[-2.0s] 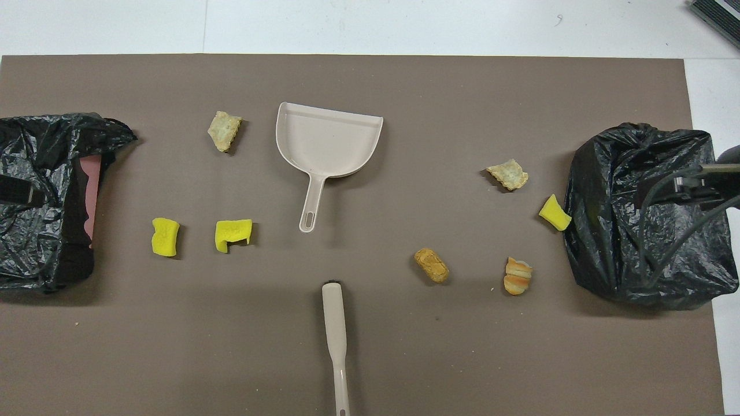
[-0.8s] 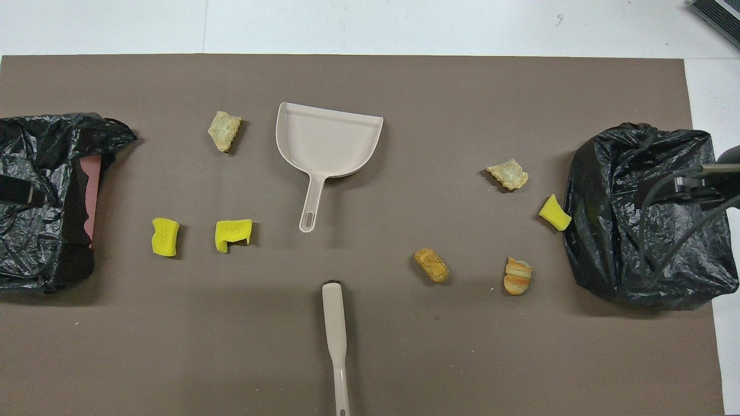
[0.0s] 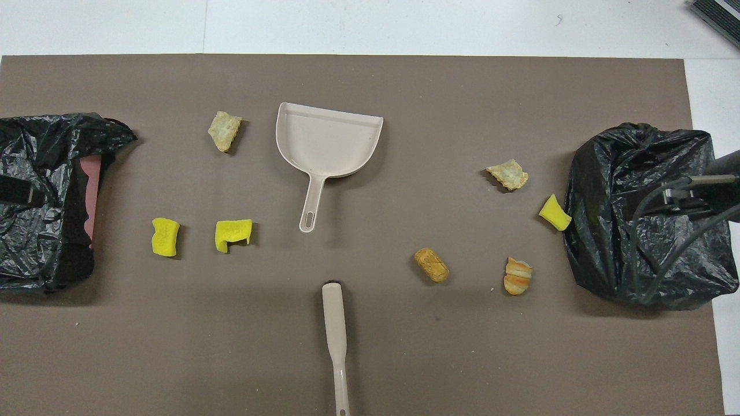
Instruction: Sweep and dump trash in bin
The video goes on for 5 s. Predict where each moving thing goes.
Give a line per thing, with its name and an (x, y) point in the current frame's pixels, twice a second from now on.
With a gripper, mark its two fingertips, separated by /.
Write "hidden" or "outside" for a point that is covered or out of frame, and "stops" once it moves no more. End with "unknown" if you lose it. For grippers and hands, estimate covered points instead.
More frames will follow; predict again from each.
beige dustpan: (327, 154) (327, 154) (327, 154) (327, 154) (327, 154) (327, 154) (327, 154) (326, 149) (346, 134) (366, 121) (399, 140)
robot's left gripper: (35, 198)/outside (35, 198)/outside (35, 198)/outside (35, 198)/outside (35, 198)/outside (35, 198)/outside (35, 198)/outside (35, 198)/outside (35, 198)/outside (44, 199)/outside (197, 249)/(134, 241)
robot's right gripper: (682, 211)/(621, 211) (599, 193)/(544, 199) (505, 187)/(454, 190) (426, 195)/(379, 193) (350, 197)/(307, 191) (328, 200)/(301, 197) (320, 194)/(304, 193) (327, 187)/(311, 185) (353, 170)/(338, 170) (398, 161)/(383, 165) (442, 167)/(430, 176)

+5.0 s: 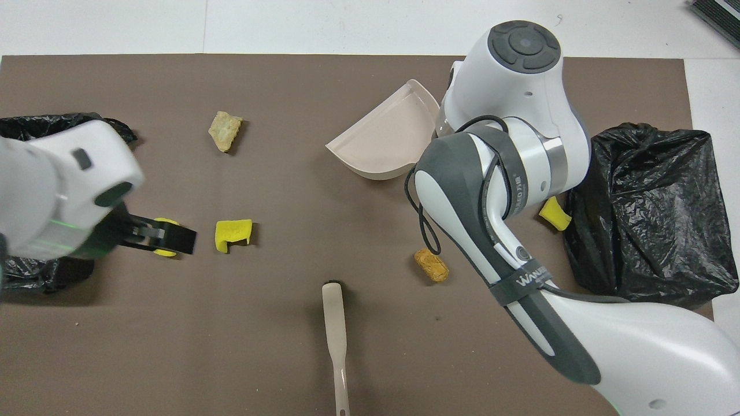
beige dustpan: (397, 138) (425, 159) (445, 186) (443, 203) (438, 211) (437, 213) (437, 212) (424, 209) (398, 222) (376, 231) (369, 234)
beige hand brush: (336, 350) (336, 350) (336, 350) (336, 350) (336, 350) (336, 350) (334, 347) (272, 287) (210, 258) (162, 251) (134, 269)
robot's left gripper: (179, 241)/(116, 231) (308, 321)/(253, 318) (361, 370)/(315, 371) (359, 376)/(316, 380) (354, 381)/(319, 385) (352, 381)/(320, 385) (343, 379)/(331, 381) (280, 311)/(267, 313) (209, 282)/(196, 284) (154, 280)/(140, 283) (142, 295)/(129, 299)
robot's right gripper: (440, 167)/(427, 175) (485, 170)/(478, 183) (512, 174)/(512, 189) (499, 180)/(502, 195) (499, 182)/(502, 197) (492, 184)/(495, 200) (494, 185)/(497, 200) (482, 188)/(483, 203) (438, 211)/(438, 226) (416, 223)/(416, 239) (417, 225)/(416, 240)

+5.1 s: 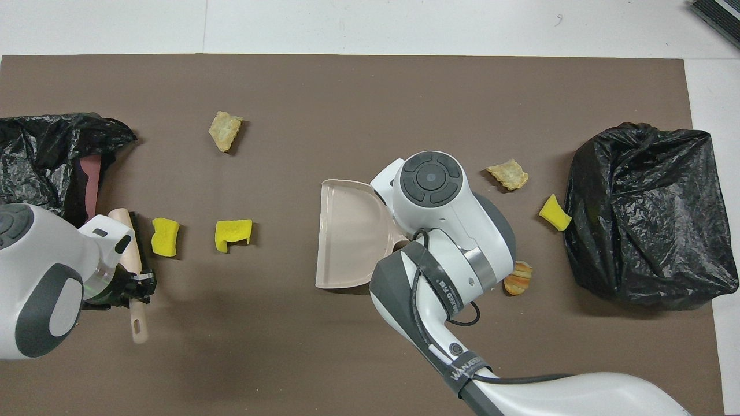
beige hand brush: (129, 274) (175, 275) (238, 274) (293, 288) (310, 287) (261, 227) (198, 158) (182, 137) (196, 140) (216, 164) (252, 206)
yellow sponge piece: (165, 237) (188, 235) (254, 233) (318, 241) (339, 241) stops
notched yellow sponge piece: (232, 233) (232, 233) (283, 233) (339, 230) (363, 227) stops
bread chunk with striped crust: (224, 131) (224, 131) (224, 131) (224, 131) (224, 131) (224, 131) (224, 131) (229, 134) (238, 140) (256, 163) (288, 204)
robot's left gripper: (144, 298)/(130, 302) (188, 299)/(176, 303) (259, 299)/(247, 303) (316, 323)/(304, 324) (302, 296)/(289, 297) (267, 251)/(254, 251) (187, 185)/(174, 183) (158, 160)/(146, 154) (187, 168)/(178, 161) (217, 211)/(209, 203) (273, 266)/(264, 258)

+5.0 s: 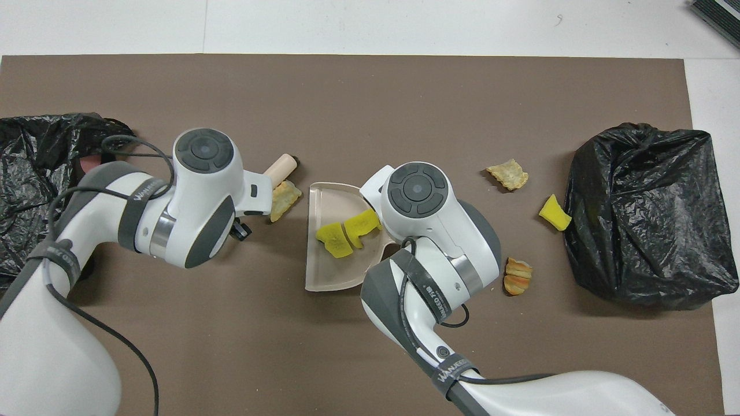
beige dustpan: (356, 237) (356, 237) (357, 237) (371, 227) (410, 212) (494, 199) (619, 201) (684, 203) (736, 211) (738, 208) (717, 208)
beige hand brush: (246, 202) (302, 241) (291, 239) (289, 248) (304, 281) (326, 340) (340, 361) stops
yellow sponge piece: (334, 239) (353, 266) (356, 266) (369, 256) (414, 241) (502, 229) (628, 230) (692, 232) (724, 240) hidden hidden
notched yellow sponge piece: (362, 226) (366, 230) (368, 229) (381, 219) (421, 201) (505, 187) (628, 186) (694, 185) (725, 195) (691, 194) hidden
bread chunk with striped crust: (283, 200) (337, 240) (335, 241) (347, 233) (387, 219) (470, 208) (593, 209) (654, 210) (682, 219) (652, 216) (648, 215)
robot's left gripper: (267, 262)/(258, 254) (288, 275)/(279, 267) (280, 274)/(269, 269) (293, 283)/(281, 281) (313, 336)/(301, 335) (346, 382)/(334, 382) (348, 394)/(336, 395) (350, 392)/(338, 393) (352, 390)/(332, 392) (351, 332)/(305, 333) (247, 218)/(190, 214)
robot's right gripper: (407, 228)/(406, 242) (407, 228)/(407, 242) (412, 223)/(412, 238) (436, 204)/(437, 219) (496, 182)/(499, 197) (583, 167)/(588, 182) (694, 171)/(700, 187) outside outside outside outside

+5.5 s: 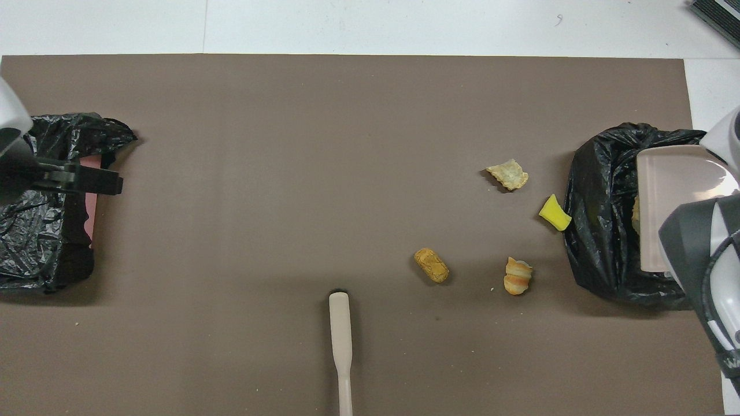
beige dustpan: (697, 208) (677, 197) (685, 188) (655, 168) (580, 136) (489, 131) (406, 139) (367, 152) (350, 158) stops
robot's left gripper: (115, 184)/(48, 177) (82, 179)/(16, 175) (69, 190)/(4, 181) (69, 192)/(3, 183) (69, 193)/(3, 183) (70, 194)/(4, 185) (72, 196)/(6, 186) (73, 198)/(8, 188) (73, 199)/(8, 189) (75, 198)/(9, 188) (174, 172)/(117, 162)
robot's right gripper: outside (734, 177)/(733, 197) outside outside (639, 164)/(624, 176) (514, 166)/(498, 170) (412, 176)/(396, 176) (357, 194)/(342, 194) (382, 204)/(338, 203) (383, 267)/(335, 269) (372, 343)/(324, 347)

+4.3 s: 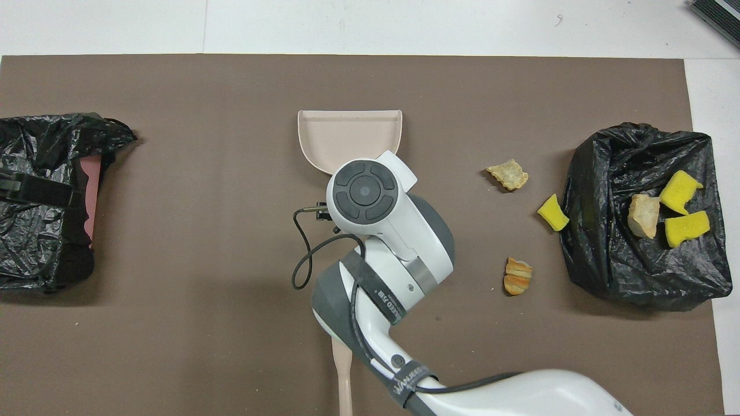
beige dustpan: (350, 158) (350, 158) (350, 158) (350, 158) (350, 158) (350, 158) (347, 152) (338, 143) (337, 145) (299, 147) (289, 159)
beige hand brush: (341, 359) (341, 359) (341, 359) (341, 359) (341, 359) (344, 358) (392, 332) (464, 290) (539, 255) (536, 240) (497, 221)
pale bread scrap: (508, 174) (508, 174) (508, 174) (508, 174) (508, 174) (508, 174) (508, 174) (508, 174) (508, 174) (503, 174) (464, 164)
small yellow sponge wedge: (554, 213) (554, 213) (554, 213) (554, 213) (554, 213) (554, 213) (554, 213) (554, 213) hidden hidden (472, 205)
robot's left gripper: (73, 199)/(7, 189) (121, 178)/(58, 166) (240, 174)/(186, 168) (337, 184)/(292, 180) (353, 185)/(310, 181) (367, 194)/(331, 191) (350, 188)/(336, 187) (324, 182)/(310, 178) (305, 186)/(294, 177) (253, 176)/(245, 165) (241, 185)/(235, 172)
robot's right gripper: (381, 234)/(335, 234) (375, 316)/(328, 320) (369, 374)/(322, 378) (363, 393)/(332, 395) (357, 395)/(328, 397) (351, 386)/(340, 386) (396, 367)/(383, 365) (484, 312)/(471, 309) (562, 280)/(549, 279) (551, 262)/(539, 263) (500, 249)/(488, 251)

